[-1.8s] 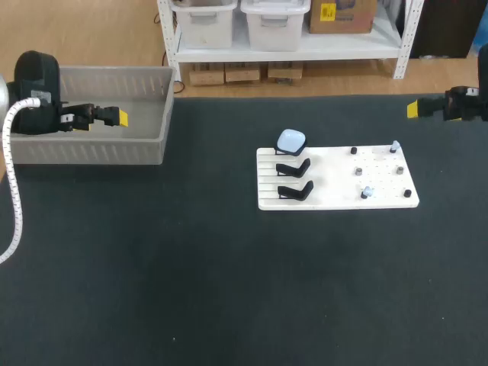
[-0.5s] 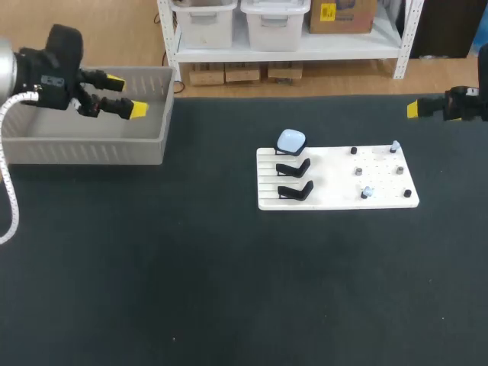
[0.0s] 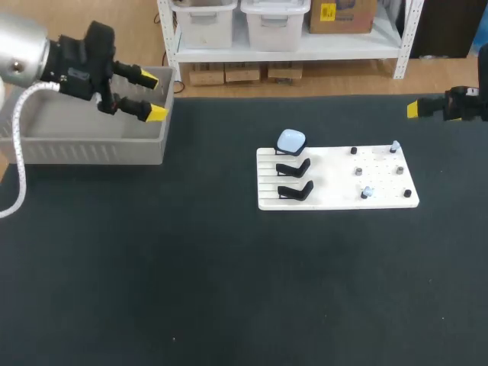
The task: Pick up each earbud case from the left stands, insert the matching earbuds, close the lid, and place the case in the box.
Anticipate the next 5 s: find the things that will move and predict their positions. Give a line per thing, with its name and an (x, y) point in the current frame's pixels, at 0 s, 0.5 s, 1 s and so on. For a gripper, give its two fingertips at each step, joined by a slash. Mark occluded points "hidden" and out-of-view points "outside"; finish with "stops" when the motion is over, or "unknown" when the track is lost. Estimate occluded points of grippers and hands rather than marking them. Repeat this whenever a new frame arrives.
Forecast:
robot's left gripper: (157, 84)/(165, 113) (161, 84)/(165, 110) (188, 88)/(192, 116) (219, 96)/(221, 122) (235, 105)/(235, 131) (246, 117)/(246, 140) (258, 127)/(257, 149) (268, 132)/(267, 150) (276, 134)/(275, 151) (280, 132)/(278, 148) (281, 133)/(280, 147)

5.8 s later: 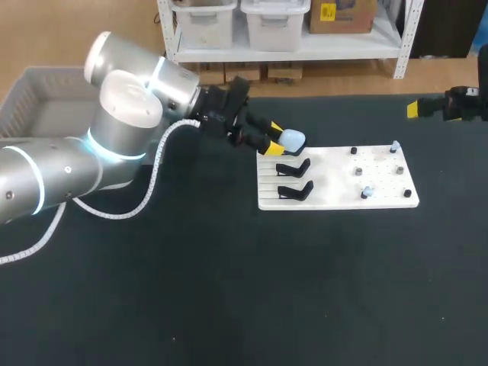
light blue earbud case: (291, 141) (291, 141) (291, 141) (291, 142) (287, 127) (258, 90) (252, 90) (256, 99) (259, 103) stops
robot's left gripper: (283, 136)/(282, 150) (285, 138)/(284, 151) (287, 139)/(286, 151) (287, 140)/(287, 152) (283, 127)/(283, 134) (256, 89)/(255, 97) (250, 90)/(249, 97) (254, 99)/(254, 106) (257, 103)/(257, 111) stops
robot's right gripper: (410, 113)/(444, 116) (410, 113)/(444, 116) (410, 113)/(444, 116) (410, 113)/(444, 116) (410, 113)/(444, 116) (410, 113)/(444, 116) (410, 113)/(444, 116) (410, 113)/(444, 116) (410, 113)/(444, 116) (383, 116)/(415, 111) (325, 127)/(357, 114)

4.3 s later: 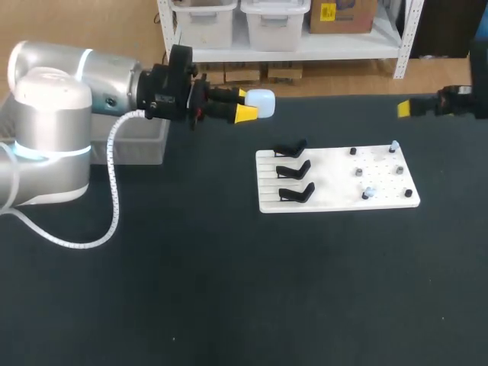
light blue earbud case: (259, 104) (259, 104) (259, 104) (259, 104) (259, 104) (259, 103) (259, 103) (259, 103) (261, 105) (262, 108) (265, 116)
robot's left gripper: (257, 103)/(257, 111) (258, 103)/(257, 111) (258, 103)/(257, 111) (258, 103)/(257, 111) (258, 103)/(257, 111) (258, 103)/(257, 111) (258, 103)/(257, 111) (258, 103)/(257, 111) (257, 102)/(257, 110) (260, 110)/(259, 118) (264, 119)/(263, 128)
robot's right gripper: (401, 112)/(435, 112) (350, 124)/(381, 113) (289, 123)/(323, 110) (264, 119)/(297, 106) (259, 114)/(292, 103) (262, 111)/(295, 101) (264, 108)/(297, 101) (266, 103)/(300, 95) (281, 82)/(315, 68) (331, 106)/(369, 87) (362, 131)/(400, 111)

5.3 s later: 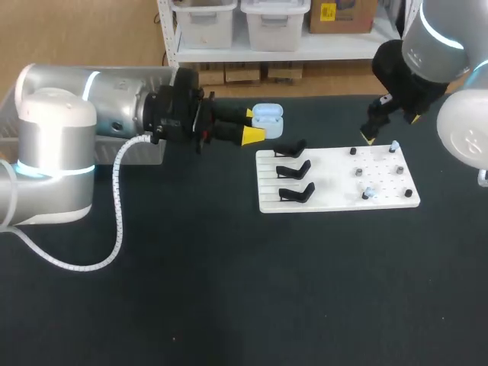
robot's right gripper: (370, 140)/(407, 121) (376, 146)/(412, 127) (382, 148)/(415, 130) (386, 150)/(407, 141) (386, 148)/(404, 141) (387, 149)/(403, 142) (388, 150)/(402, 145) (389, 149)/(399, 145) (387, 147)/(403, 141) (388, 148)/(404, 142) (388, 151)/(402, 145)

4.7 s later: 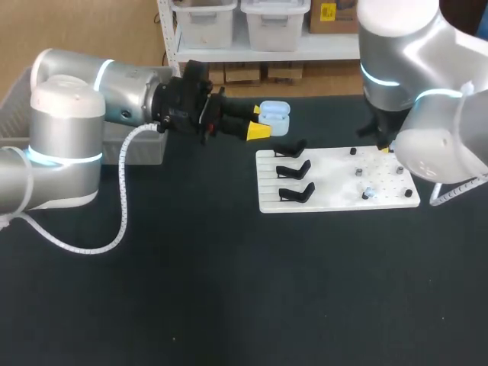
light blue earbud: (395, 146) hidden hidden hidden hidden (388, 131) (364, 124) (353, 120) (329, 113) (304, 111) (296, 111)
robot's right gripper: (389, 149)/(404, 143) (388, 151)/(403, 146) (389, 150)/(402, 145) (389, 150)/(401, 145) (391, 149)/(398, 146) (384, 134)/(393, 132) (355, 130)/(365, 127) (347, 123)/(357, 119) (329, 110)/(340, 108) (299, 115)/(310, 117) (292, 114)/(303, 116)

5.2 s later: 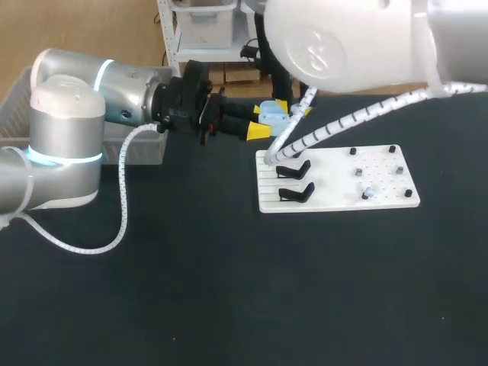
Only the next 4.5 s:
light blue earbud: (295, 110) (291, 109) (286, 109) (281, 108) (280, 110) (279, 111) (278, 113) (276, 109) (278, 111) (280, 115)
robot's right gripper: (293, 112)/(304, 114) (279, 105)/(287, 109) (278, 107)/(286, 110) (282, 108)/(289, 112) (282, 110)/(289, 114) (280, 113)/(287, 117) (279, 114)/(286, 117) (277, 109)/(284, 113) (278, 113)/(285, 117) (281, 115)/(288, 119)

